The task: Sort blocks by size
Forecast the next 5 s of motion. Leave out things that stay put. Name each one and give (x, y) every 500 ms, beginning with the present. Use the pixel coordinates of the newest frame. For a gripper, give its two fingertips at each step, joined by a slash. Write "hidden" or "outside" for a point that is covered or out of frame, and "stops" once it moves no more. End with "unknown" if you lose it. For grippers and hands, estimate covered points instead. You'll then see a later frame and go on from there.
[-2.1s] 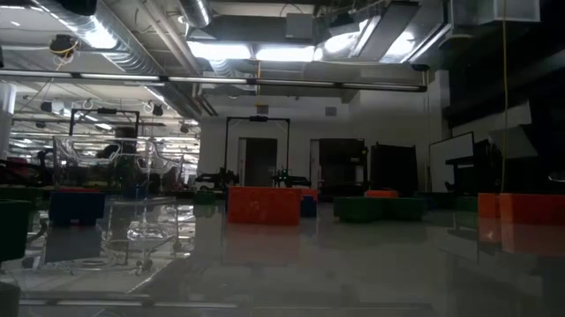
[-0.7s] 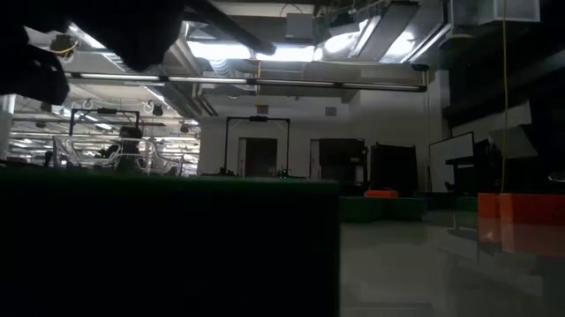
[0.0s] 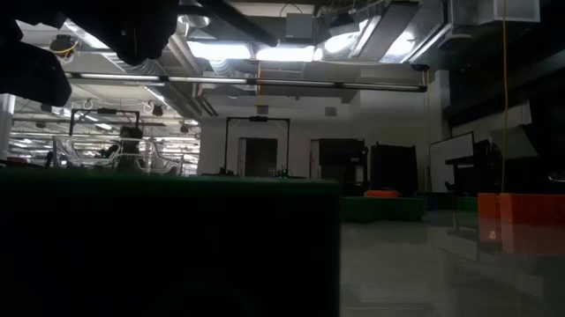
robot's left gripper: outside outside outside outside outside (4, 247)/outside (360, 41)/(374, 9) outside outside outside outside

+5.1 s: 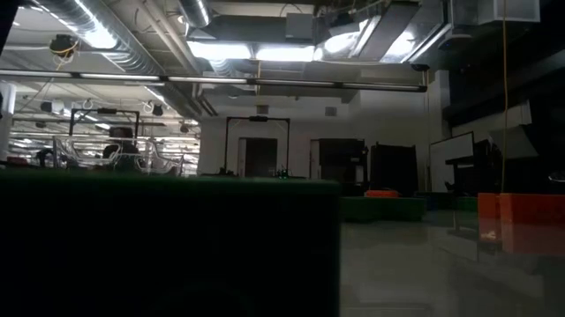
robot's right gripper: outside outside outside outside/(518, 29) outside outside outside outside outside outside outside

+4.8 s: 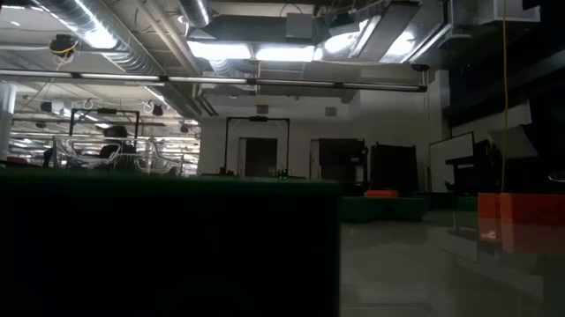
large red block: hidden hidden hidden hidden hidden hidden (365, 137) (449, 48) (450, 46) (458, 38) (477, 30)
robot's left gripper: outside outside (230, 50)/(219, 19) (263, 84)/(263, 67) (266, 172)/(264, 180) (261, 210)/(258, 217) (363, 149)/(369, 144) (452, 64)/(463, 50) (449, 69)/(460, 55) (461, 53)/(473, 37) (465, 46)/(483, 23)
robot's right gripper: outside outside outside outside outside outside outside/(544, 79) (523, 39)/(497, 60) (499, 25)/(469, 55) (512, 7)/(476, 43) (477, 7)/(459, 30)

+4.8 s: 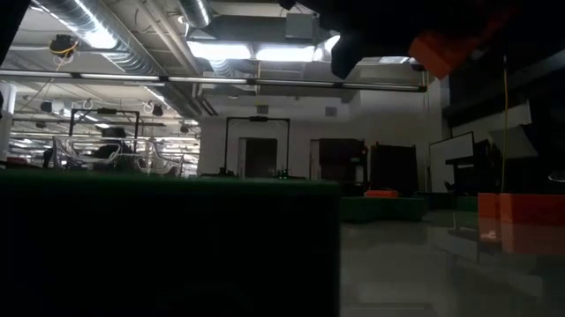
large red block: (463, 33) (499, 25) hidden hidden hidden hidden hidden hidden hidden hidden hidden
robot's left gripper: (466, 45)/(481, 27) (421, 99)/(441, 74) (317, 157)/(324, 150) (278, 174)/(285, 172) (257, 163)/(264, 161) (230, 184)/(244, 190) (225, 207)/(235, 212) (243, 171)/(247, 172) (182, 108)/(186, 111) (148, 116)/(152, 122) (146, 134)/(152, 139)
robot's right gripper: (477, 5)/(451, 37) outside/(503, 16) outside outside outside outside outside (448, 77)/(449, 90) (421, 137)/(428, 142) (422, 151)/(429, 155) (423, 151)/(429, 154)

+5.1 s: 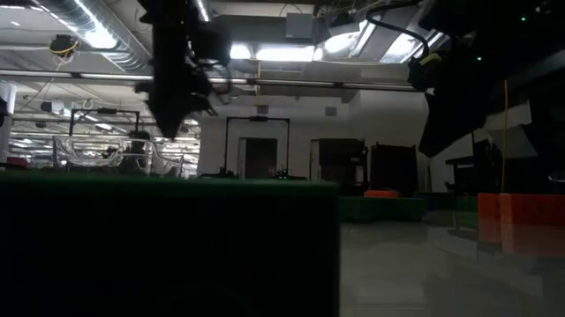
small green block: hidden hidden hidden hidden (206, 160) (175, 132) (144, 123) (132, 134) (132, 134) hidden hidden
robot's left gripper: (168, 137)/(174, 141) (212, 142)/(215, 144) (208, 184)/(203, 189) (203, 199)/(199, 204) (211, 185)/(210, 187) (171, 131)/(169, 132) (140, 119)/(142, 126) (126, 129)/(128, 137) stops
robot's right gripper: (423, 151)/(429, 154) (427, 152)/(433, 157) (428, 152)/(433, 157) (427, 152)/(432, 156) (416, 131)/(415, 141) (415, 171)/(416, 177) (418, 173)/(418, 183) (417, 176)/(418, 185) (417, 190)/(419, 200) (408, 192)/(411, 199) (412, 207)/(415, 212)

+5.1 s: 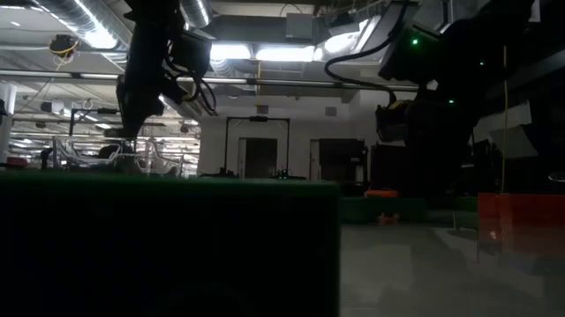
green block: (397, 209) (401, 199) (446, 115) (554, 42) hidden hidden hidden hidden hidden hidden hidden
robot's left gripper: (128, 129)/(130, 138) (133, 131)/(137, 139) (194, 118)/(206, 113) (341, 35)/(352, 7) (517, 38)/outside outside outside outside outside outside outside
robot's right gripper: (412, 212)/(415, 217) (412, 211)/(413, 212) (459, 126)/(458, 128) outside outside outside outside outside outside outside outside

